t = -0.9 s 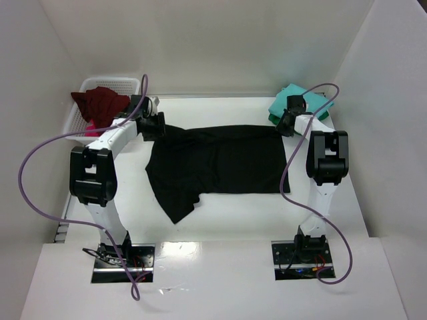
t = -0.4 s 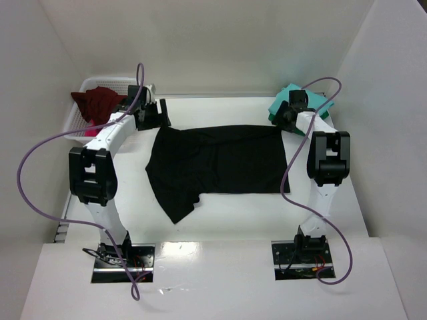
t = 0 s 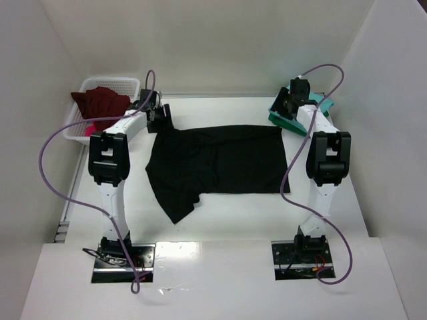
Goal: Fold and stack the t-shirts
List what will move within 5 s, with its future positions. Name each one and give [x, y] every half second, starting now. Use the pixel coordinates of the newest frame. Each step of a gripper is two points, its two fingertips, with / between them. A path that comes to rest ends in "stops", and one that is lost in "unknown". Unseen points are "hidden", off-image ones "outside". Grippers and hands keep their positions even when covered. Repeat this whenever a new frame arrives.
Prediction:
robot's left gripper: [161, 131]/[173, 128] [164, 122]/[164, 122] [161, 118]/[161, 118] [156, 120]/[164, 116] [163, 127]/[171, 124] [164, 131]/[173, 128] [157, 135]/[170, 131] [159, 139]/[170, 135] [167, 141]/[167, 141] [161, 144]/[161, 144] [159, 143]/[167, 141]
robot's right gripper: [271, 109]/[281, 114] [270, 112]/[278, 116] [270, 122]/[278, 126] [270, 133]/[274, 135] [268, 140]/[268, 140] [271, 142]/[271, 142] [273, 143]/[273, 143] [272, 143]/[273, 143] [272, 144]/[273, 144] [274, 144]/[274, 144] [276, 144]/[279, 145]

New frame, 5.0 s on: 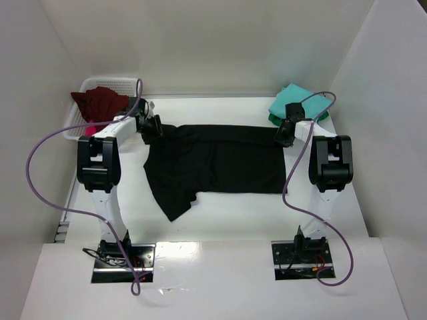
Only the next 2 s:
robot's left gripper: [159, 143]/[167, 140] [155, 154]/[170, 149] [150, 174]/[168, 166] [148, 201]/[163, 187] [155, 209]/[170, 196]
robot's right gripper: [275, 143]/[279, 145] [274, 133]/[288, 141] [273, 151]/[287, 164] [273, 155]/[285, 170] [272, 160]/[284, 176]

